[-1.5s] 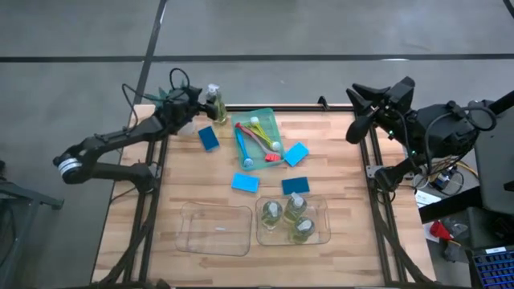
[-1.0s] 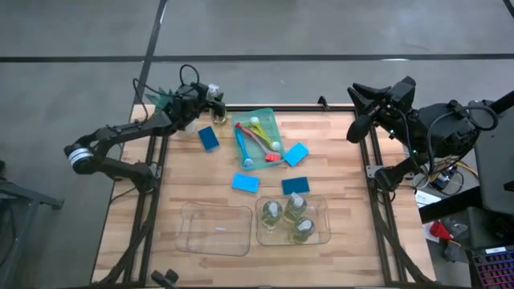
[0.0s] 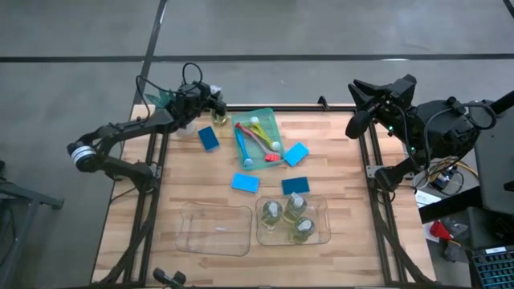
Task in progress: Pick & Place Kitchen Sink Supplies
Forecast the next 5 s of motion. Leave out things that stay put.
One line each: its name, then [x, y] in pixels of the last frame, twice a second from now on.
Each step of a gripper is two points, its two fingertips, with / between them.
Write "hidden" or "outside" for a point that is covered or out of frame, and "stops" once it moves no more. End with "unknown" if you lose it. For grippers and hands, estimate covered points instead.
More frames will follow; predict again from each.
clear dish soap bottle: [218, 106] [225, 109] [232, 111] [239, 114] [245, 127] [247, 131] [246, 131] [244, 130] [242, 130] [249, 127] [260, 124]
robot's left gripper: [213, 89]/[218, 91] [212, 88]/[217, 90] [219, 82]/[222, 85] [229, 86]/[231, 89] [234, 94]/[235, 97] [237, 100]/[237, 103] [237, 99]/[237, 103] [238, 97]/[238, 101] [238, 95]/[238, 99] [237, 91]/[236, 97] [213, 66]/[212, 76]
robot's right gripper: [348, 85]/[352, 82] [348, 85]/[352, 83] [338, 96]/[340, 93] [321, 103]/[321, 102] [288, 120]/[288, 116] [260, 132]/[260, 119] [244, 132]/[244, 120] [240, 127]/[238, 115] [234, 128]/[232, 116] [233, 126]/[232, 119] [253, 123]/[248, 114]

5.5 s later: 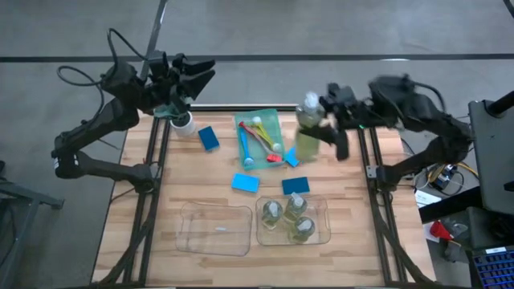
clear dish soap bottle: [309, 128] [329, 169] [326, 191] [318, 202] [316, 206] [315, 209] stops
robot's left gripper: [215, 62]/[215, 70] [222, 63]/[223, 69] [225, 66]/[226, 71] [226, 68]/[226, 72] [226, 70]/[227, 73] [227, 72]/[228, 75] [230, 90]/[234, 95] [217, 150]/[224, 154] [219, 170]/[227, 172] [228, 176]/[236, 177] [230, 175]/[238, 177]
robot's right gripper: [299, 129]/[298, 116] [325, 169]/[326, 157] [321, 188]/[324, 177] [310, 199]/[315, 189] [302, 208]/[309, 197] [302, 210]/[310, 194] [326, 167]/[335, 153] [347, 116]/[359, 106] [352, 91]/[366, 83] stops

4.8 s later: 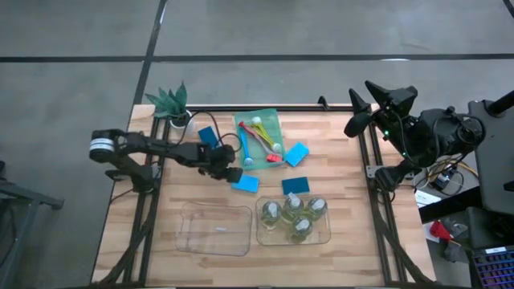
blue sponge: [245, 182] [245, 182] [243, 182] [235, 196] [226, 210] [218, 223] [217, 227] stops
robot's left gripper: [228, 177]/[236, 179] [228, 176]/[236, 179] [231, 177]/[233, 178] [229, 177]/[229, 177] [218, 185]/[218, 185] [207, 219]/[207, 219] [203, 224]/[203, 224] [205, 225]/[207, 225] [211, 212]/[217, 212] [210, 148]/[213, 147] [197, 126]/[199, 129]
robot's right gripper: [349, 90]/[364, 83] [350, 90]/[363, 83] [349, 90]/[363, 83] [349, 91]/[363, 83] [350, 85]/[364, 79] [349, 83]/[364, 77] [347, 84]/[362, 77] [346, 85]/[360, 77] [337, 90]/[349, 81] [318, 102]/[326, 95] [306, 130]/[312, 125]

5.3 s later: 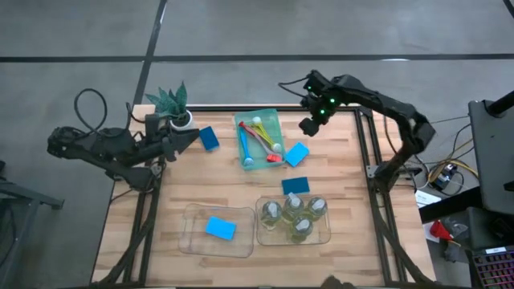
blue sponge: [296, 154] [296, 154] [296, 154] [296, 153] [298, 151] [297, 124] [274, 116] [251, 108] [239, 115] [228, 122] [226, 147]
robot's left gripper: [198, 130]/[200, 132] [198, 128]/[200, 130] [197, 126]/[199, 128] [195, 123]/[198, 124] [194, 122]/[197, 123] [196, 121]/[200, 123] [203, 124]/[208, 127] [213, 125]/[218, 131] [216, 125]/[221, 131] [216, 125]/[221, 131] [219, 129]/[219, 130]
robot's right gripper: [304, 134]/[310, 129] [303, 143]/[308, 138] [303, 149]/[307, 145] [303, 148]/[304, 147] [306, 144]/[306, 144] [310, 121]/[310, 121] [292, 101]/[292, 101] [264, 103]/[264, 103] [248, 113]/[248, 113] [240, 117]/[240, 117] [243, 119]/[243, 119]

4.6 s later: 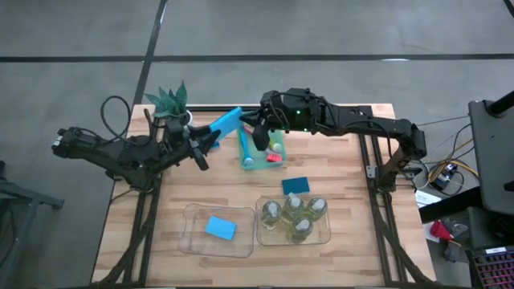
blue sponge: [226, 124] [226, 153] [225, 182] [222, 211] [220, 228] [217, 228] [214, 227] stops
robot's left gripper: [216, 125]/[220, 130] [219, 131]/[219, 132] [213, 186]/[214, 186] [208, 212]/[209, 212] [216, 222]/[217, 222] [217, 222]/[217, 222] [212, 224]/[218, 223] [207, 215]/[213, 213] [217, 166]/[221, 167] [204, 142]/[211, 149] [206, 142]/[211, 148]
robot's right gripper: [241, 118]/[241, 118] [244, 122]/[244, 122] [260, 117]/[260, 117] [271, 96]/[271, 96] [278, 87]/[278, 87] [278, 87]/[278, 87] [278, 87]/[278, 87] [278, 87]/[278, 87] [278, 87]/[278, 87] [281, 85]/[281, 85] [283, 81]/[283, 81]

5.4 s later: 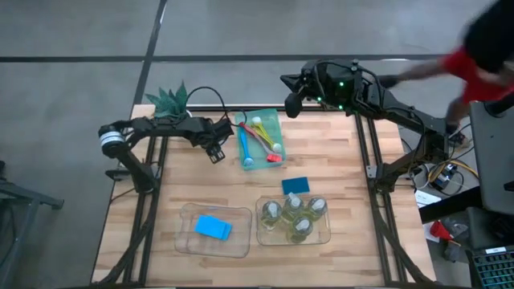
blue sponge with dark scouring side: hidden hidden hidden [216, 136] [219, 122] [215, 110] [214, 112] [212, 139] [206, 179] [200, 205] [200, 215]
robot's left gripper: [208, 138]/[212, 146] [209, 141]/[213, 148] [212, 147]/[212, 148] [216, 148]/[216, 148] [218, 128]/[218, 128] [205, 111]/[205, 111] [200, 114]/[200, 114] [203, 127]/[203, 127] [198, 161]/[197, 161] [194, 201]/[194, 201] [202, 218]/[202, 218]
robot's right gripper: [281, 78]/[281, 78] [281, 77]/[281, 77] [281, 77]/[281, 77] [281, 77]/[281, 77] [279, 79]/[279, 79] [256, 112]/[256, 112] [250, 110]/[248, 106] [249, 111]/[244, 103] [251, 113]/[245, 104] stops

